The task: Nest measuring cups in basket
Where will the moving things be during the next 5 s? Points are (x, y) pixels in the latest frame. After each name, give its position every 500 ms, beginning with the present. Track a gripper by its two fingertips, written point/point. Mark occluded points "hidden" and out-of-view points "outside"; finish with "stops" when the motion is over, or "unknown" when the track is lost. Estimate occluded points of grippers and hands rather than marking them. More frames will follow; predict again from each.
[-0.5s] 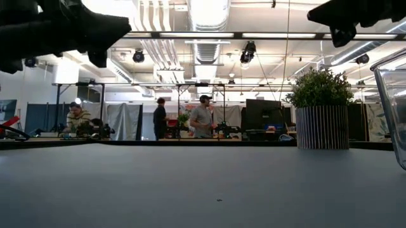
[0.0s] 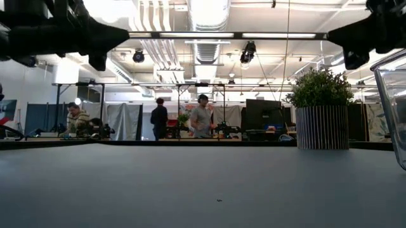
robot's left gripper: (130, 37)/(129, 35) (120, 47)/(120, 47) (112, 58)/(112, 58) stops
robot's right gripper: (330, 31)/(329, 31) (340, 43)/(340, 43) (333, 49)/(333, 49) (329, 54)/(329, 54) stops

